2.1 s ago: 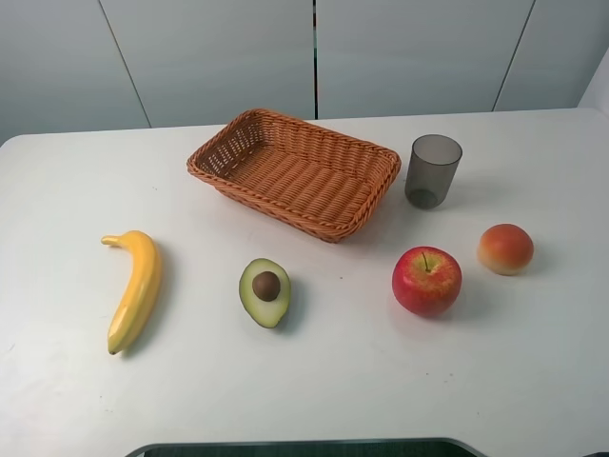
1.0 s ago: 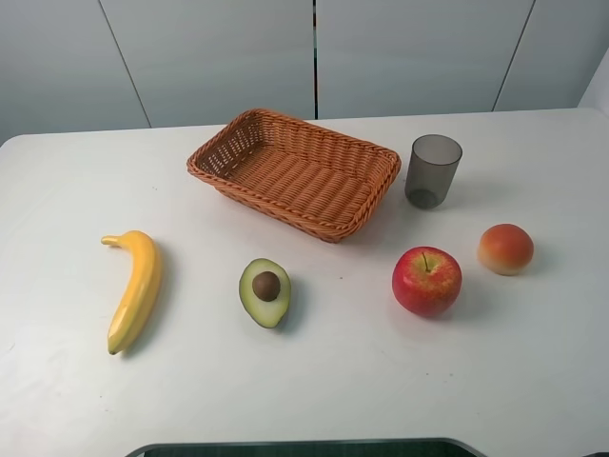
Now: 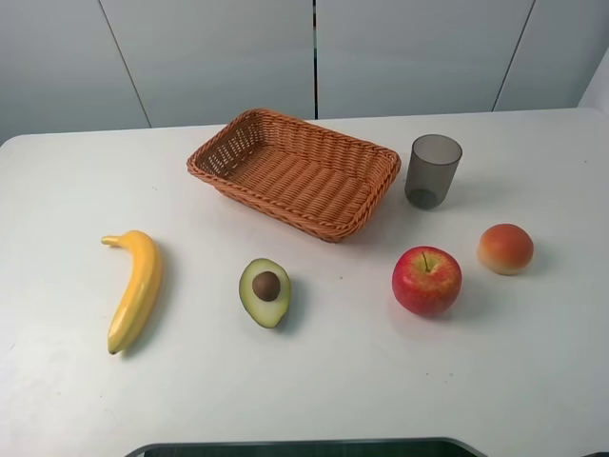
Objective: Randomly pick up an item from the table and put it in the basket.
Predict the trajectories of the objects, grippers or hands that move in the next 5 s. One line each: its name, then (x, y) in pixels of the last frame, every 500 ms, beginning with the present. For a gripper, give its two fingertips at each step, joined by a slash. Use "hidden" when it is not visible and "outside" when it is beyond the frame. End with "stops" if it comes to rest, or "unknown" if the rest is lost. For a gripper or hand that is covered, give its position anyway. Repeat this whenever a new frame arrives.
black robot gripper: outside outside outside outside (381, 271)/(465, 245) (310, 285)/(395, 259) (238, 289)/(324, 271) (223, 281)/(306, 274) (224, 284)/(303, 282) (225, 296)/(301, 293) (233, 297)/(293, 294)

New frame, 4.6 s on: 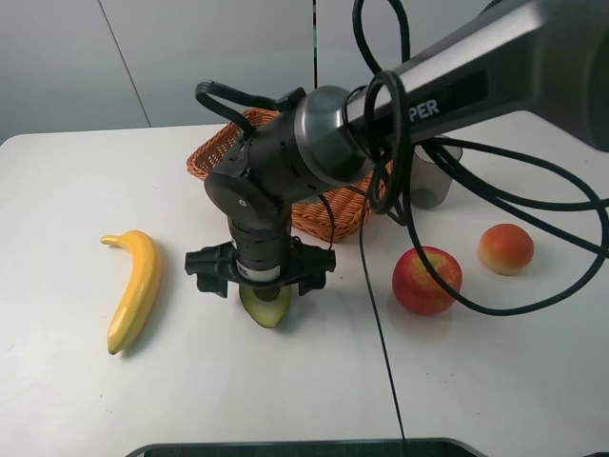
halved avocado with pit: (265, 293) (263, 293) (269, 252) (281, 192) (312, 124) (321, 146) (329, 164) (334, 173) (338, 174) stops
black robot gripper: (226, 298)/(301, 295) (234, 297)/(291, 294) (242, 255)/(295, 250) (253, 195)/(307, 187) (286, 125)/(336, 117) (297, 149)/(347, 137) (311, 155)/(367, 143) (377, 136)/(457, 132) (505, 146)/(605, 149) outside outside

